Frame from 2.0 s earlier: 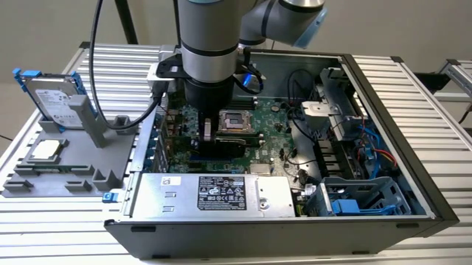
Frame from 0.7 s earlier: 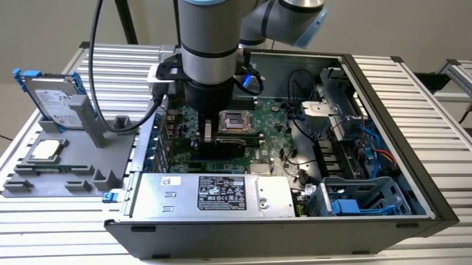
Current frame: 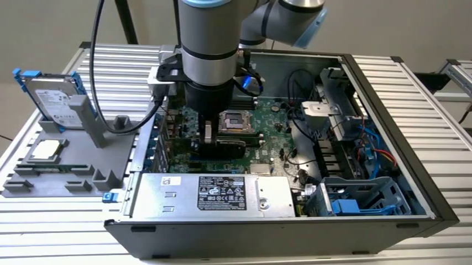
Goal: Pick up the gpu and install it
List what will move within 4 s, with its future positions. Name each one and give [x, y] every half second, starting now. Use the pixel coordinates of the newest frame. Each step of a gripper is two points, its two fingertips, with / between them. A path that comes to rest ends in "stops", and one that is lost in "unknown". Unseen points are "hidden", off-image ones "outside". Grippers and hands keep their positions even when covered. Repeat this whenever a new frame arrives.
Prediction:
gripper: [209, 147]/[209, 147] [209, 148]/[209, 148] [209, 149]/[209, 149] [209, 150]/[209, 150] [209, 150]/[209, 150] [210, 131]/[209, 164] [210, 130]/[209, 164] [210, 123]/[209, 158] [210, 119]/[209, 150]

